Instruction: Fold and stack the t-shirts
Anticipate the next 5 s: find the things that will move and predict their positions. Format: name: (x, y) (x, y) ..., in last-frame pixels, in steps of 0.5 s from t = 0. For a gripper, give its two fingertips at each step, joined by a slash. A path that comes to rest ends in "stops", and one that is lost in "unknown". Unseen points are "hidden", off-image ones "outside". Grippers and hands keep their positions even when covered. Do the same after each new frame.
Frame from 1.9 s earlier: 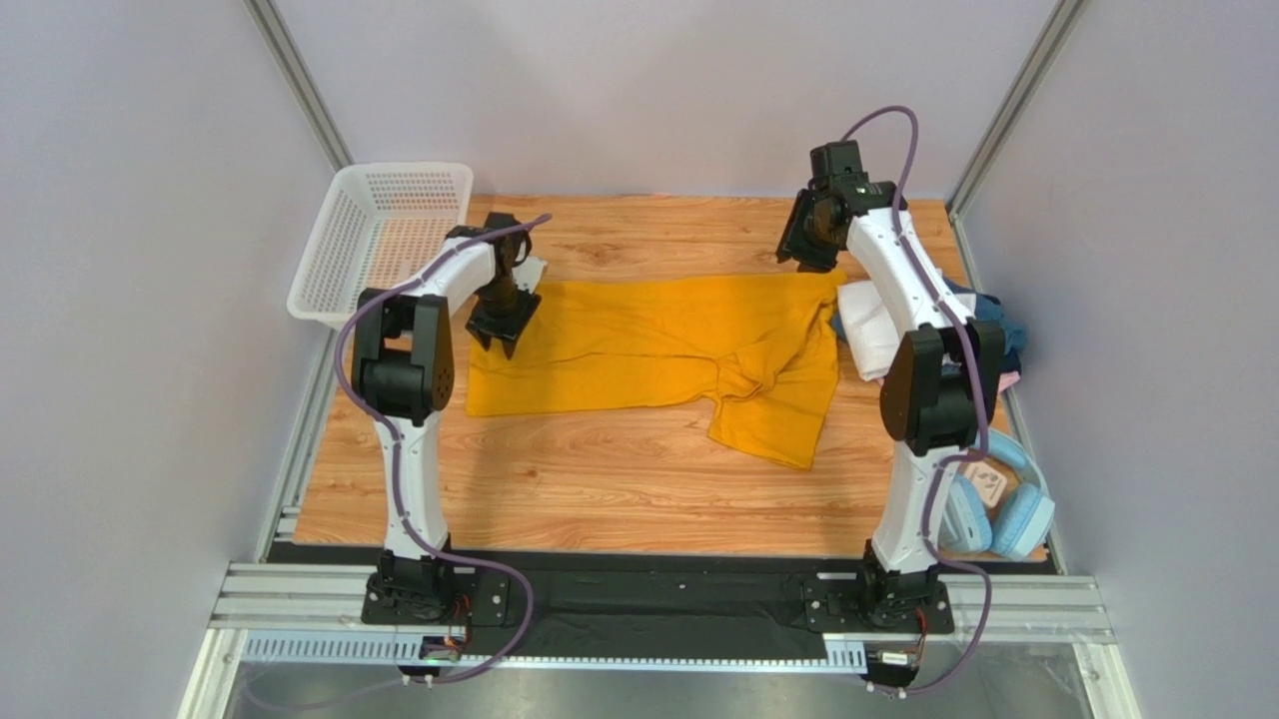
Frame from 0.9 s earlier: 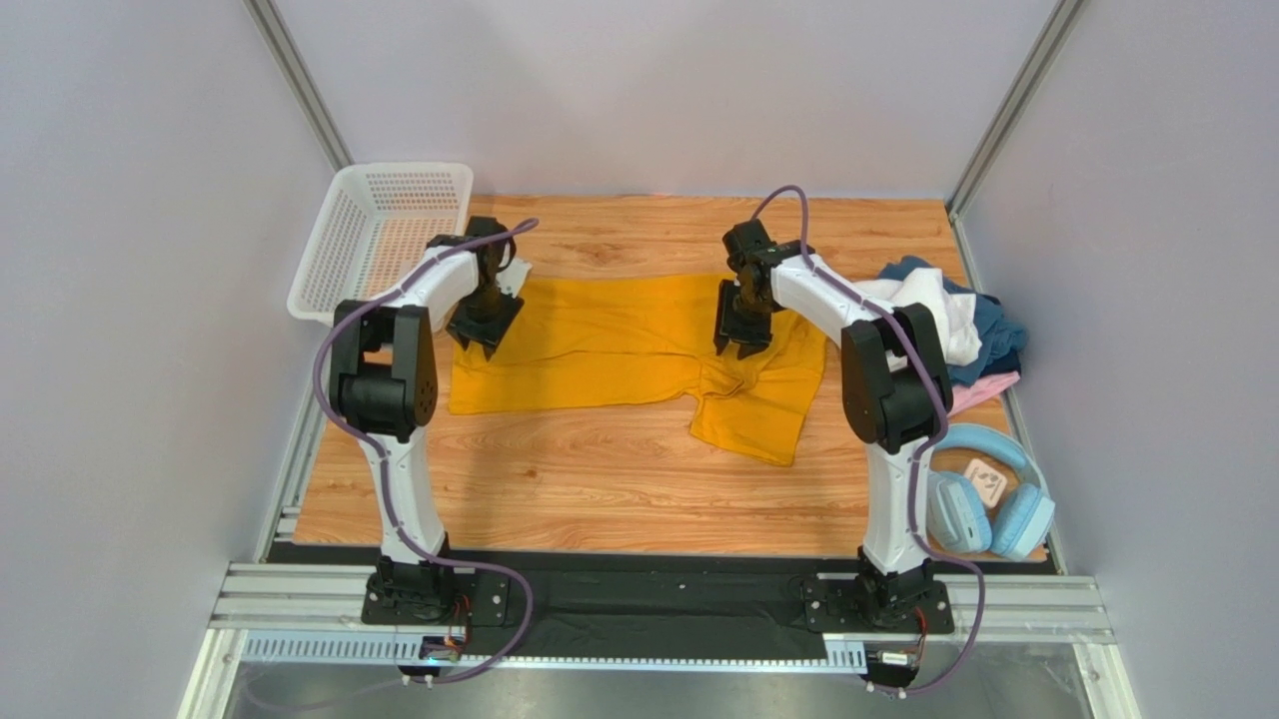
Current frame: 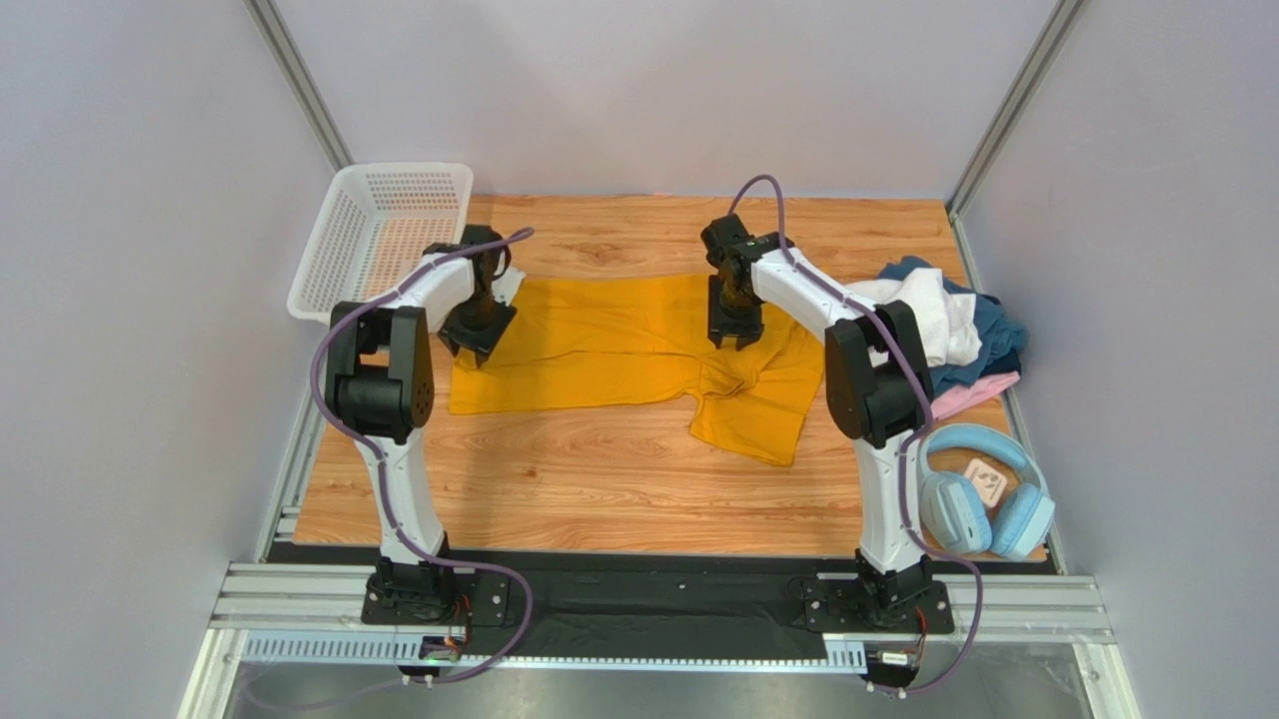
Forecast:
yellow t-shirt: (652, 355) (652, 355) (652, 355) (652, 355) (652, 355) (652, 355) (652, 355) (652, 355) (656, 363) (658, 353) (686, 373)
robot's left gripper: (458, 355)/(479, 365) (462, 362)/(471, 367) (465, 352)/(465, 352) (465, 353)/(465, 353) (465, 349)/(465, 349) (465, 349)/(465, 349) (465, 349)/(465, 349) (462, 322)/(462, 322) (443, 317)/(443, 317) (412, 271)/(412, 271) (286, 253)/(286, 253)
robot's right gripper: (722, 345)/(740, 346) (733, 348)/(736, 348) (731, 349)/(739, 350) (721, 352)/(738, 353) (709, 358)/(729, 358) (725, 357)/(733, 357) (726, 359)/(726, 359) (747, 304)/(747, 304) (800, 347)/(800, 347) (896, 280)/(896, 280) (1073, 323)/(1073, 323)

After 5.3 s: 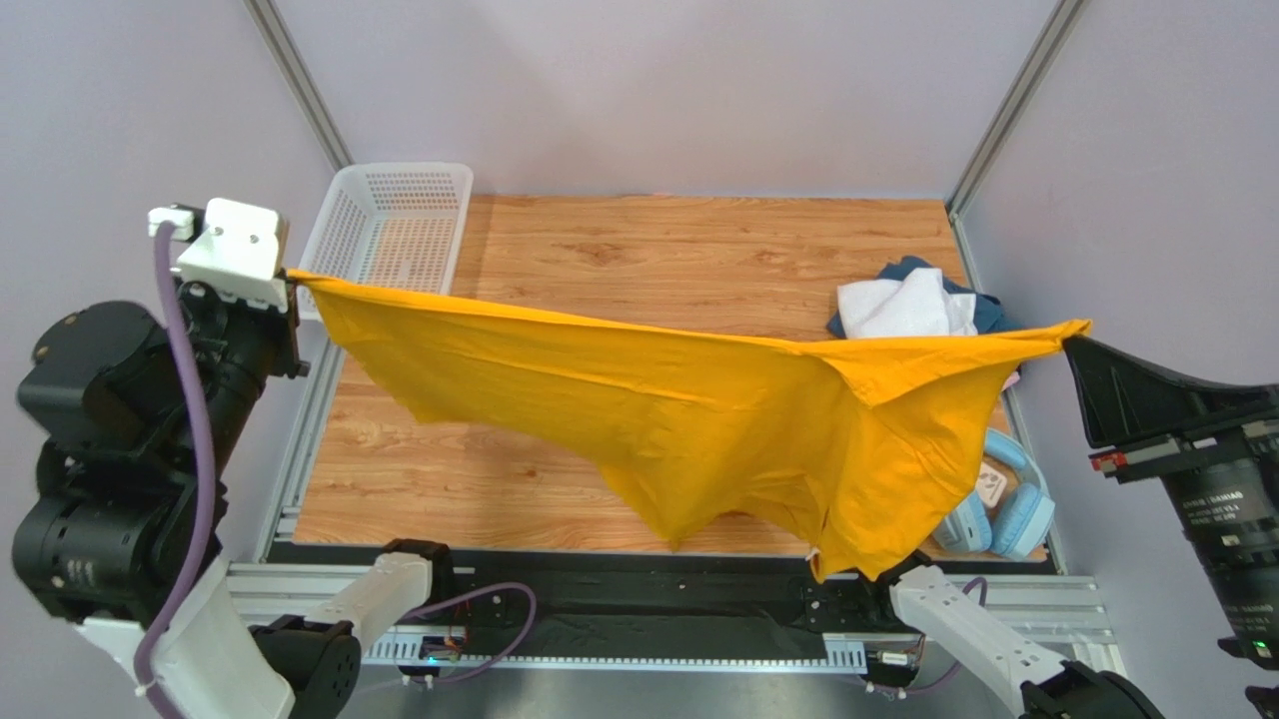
yellow t-shirt: (715, 409) (643, 437) (642, 425) (639, 406) (637, 410) (637, 419) (636, 423) (632, 427) stops
robot's left gripper: (294, 271)/(294, 271) (401, 285)/(401, 285) (457, 316)/(457, 316) (462, 271)/(462, 271) (459, 302)/(459, 302) (453, 294)/(453, 294) (452, 303)/(452, 303) (455, 318)/(455, 318) (453, 348)/(453, 348) (451, 343)/(451, 343) (457, 367)/(457, 367)
robot's right gripper: (1075, 329)/(1075, 329) (889, 245)/(889, 245) (827, 239)/(827, 239) (807, 230)/(807, 230) (803, 274)/(803, 274) (808, 305)/(808, 305) (818, 321)/(818, 321) (817, 368)/(817, 368) (809, 378)/(809, 378) (807, 378)/(807, 378) (807, 421)/(807, 421)

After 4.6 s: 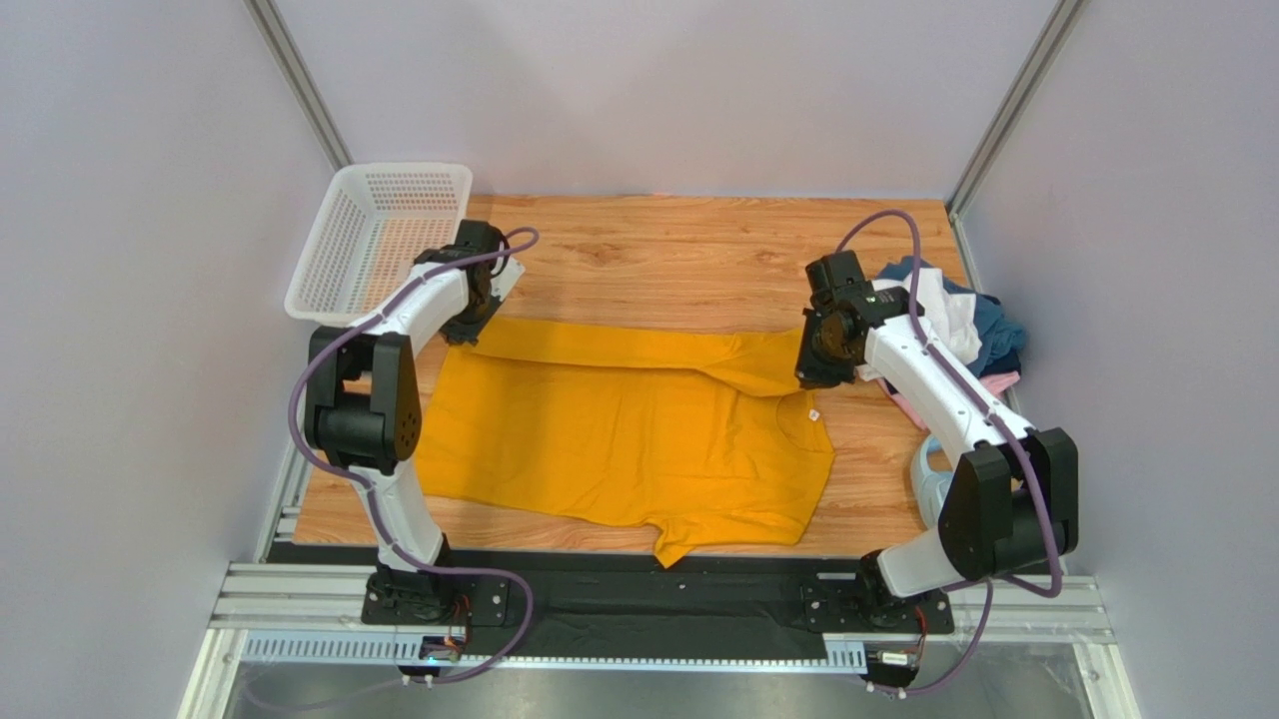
robot's left gripper: (451, 342)/(451, 342) (455, 368)/(455, 368) (443, 357)/(462, 370) (496, 289)/(531, 311) (521, 338)/(548, 355) (509, 335)/(535, 351) stops
robot's right gripper: (806, 384)/(806, 384) (807, 422)/(807, 422) (795, 423)/(810, 426) (777, 349)/(790, 352) (765, 377)/(775, 379) (772, 352)/(780, 355) (733, 334)/(753, 335) (730, 396)/(745, 390) (735, 397)/(746, 390) (733, 399)/(746, 391) (746, 398)/(746, 398)

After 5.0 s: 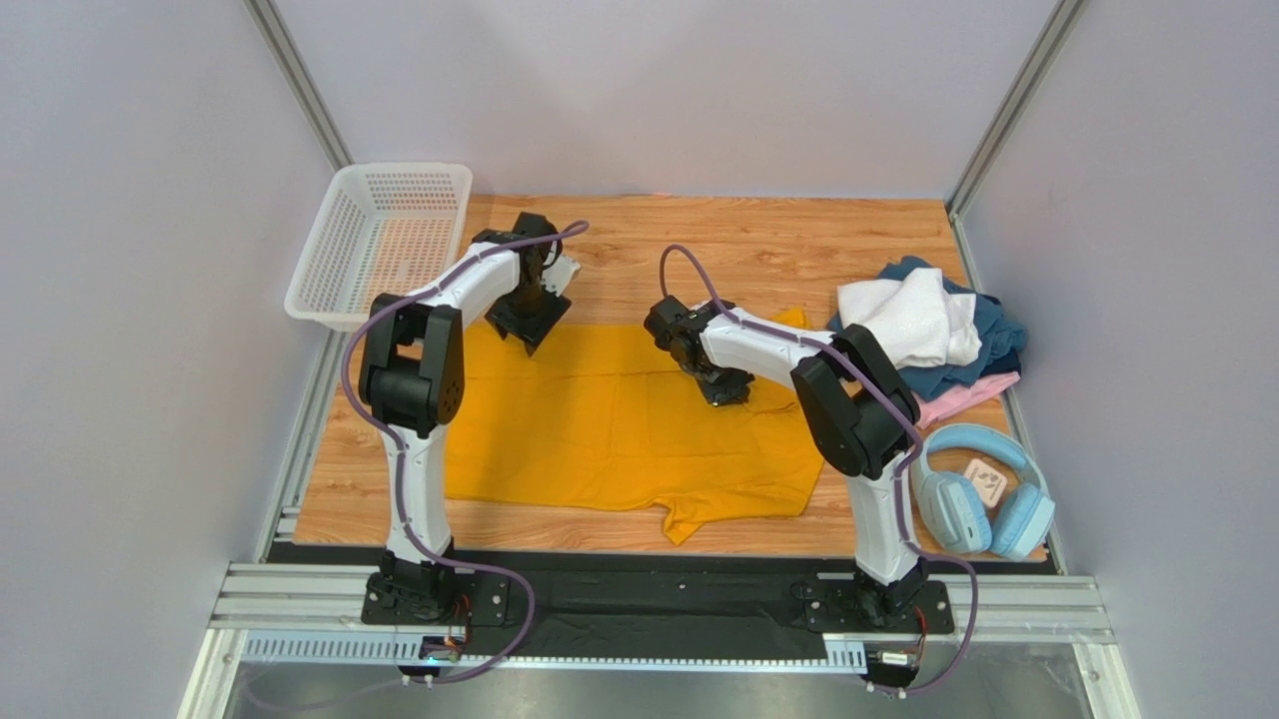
robot's right gripper: (746, 398)/(746, 398) (747, 351)/(747, 351) (716, 379)/(727, 383) (730, 366)/(747, 365) (745, 410)/(761, 408) (743, 403)/(753, 402) (750, 393)/(750, 393) (770, 388)/(770, 388) (780, 379)/(780, 379) (775, 358)/(775, 358) (754, 370)/(754, 370)

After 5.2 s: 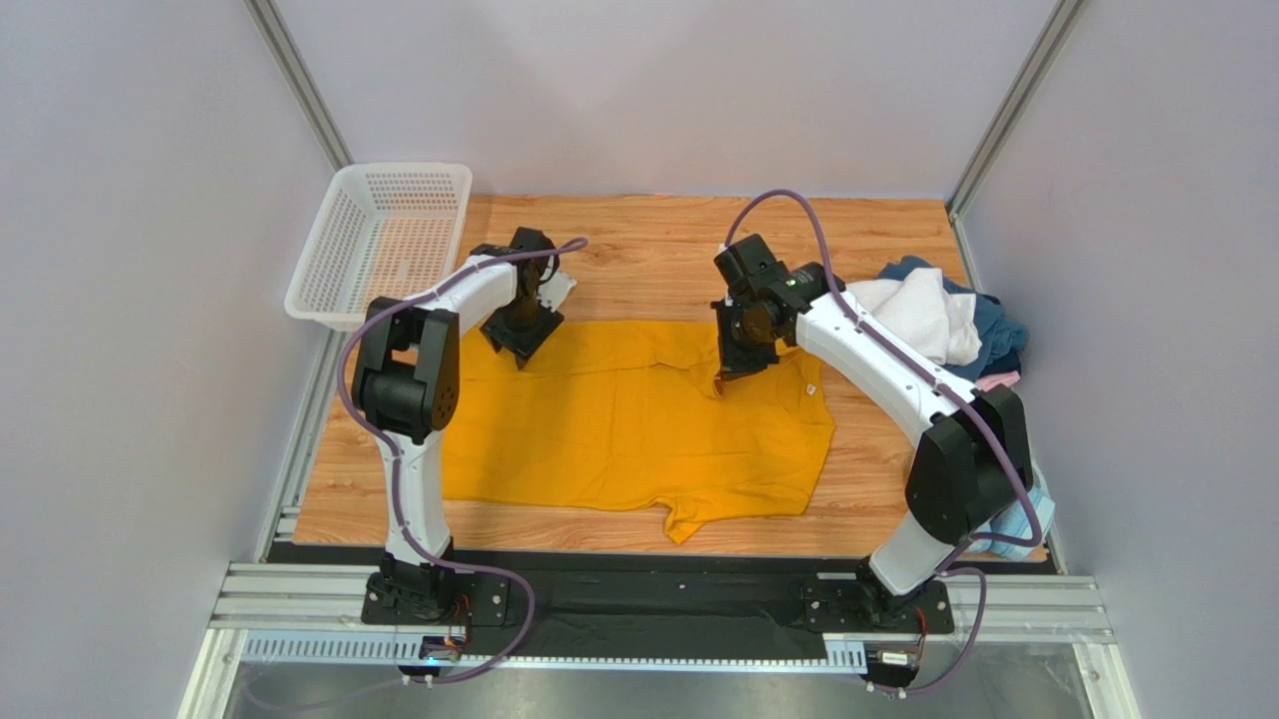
robot's right gripper: (730, 375)/(730, 375) (712, 358)/(712, 358) (760, 382)/(760, 382) (743, 359)/(743, 359) (797, 379)/(802, 379) (767, 357)/(788, 355) (714, 418)/(728, 407) (720, 413)/(730, 403) (727, 396)/(734, 390) stops

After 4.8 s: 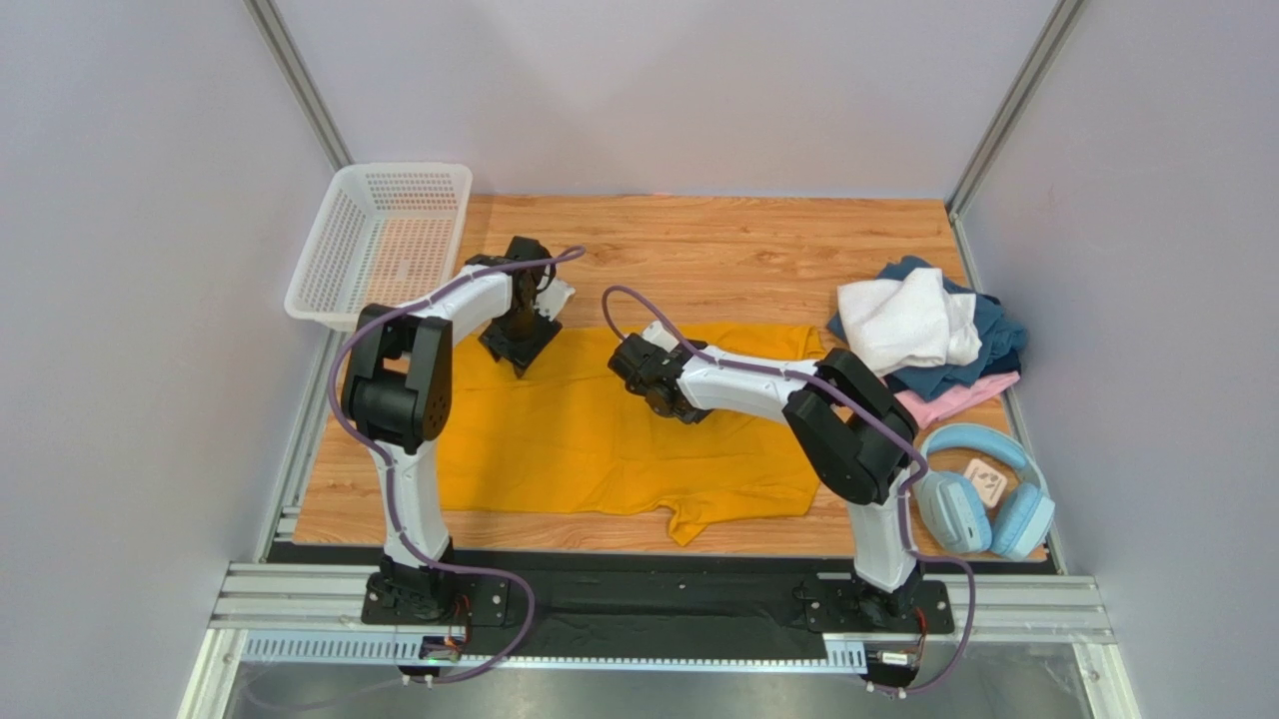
robot's right gripper: (718, 401)/(724, 395) (724, 398)/(724, 398) (725, 346)/(725, 346) (716, 415)/(717, 415) (718, 390)/(738, 390) (741, 338)/(763, 349) (764, 343)/(788, 351) (782, 354)/(801, 361) (791, 356)/(791, 356) (811, 341)/(823, 345) (786, 379)/(806, 387)

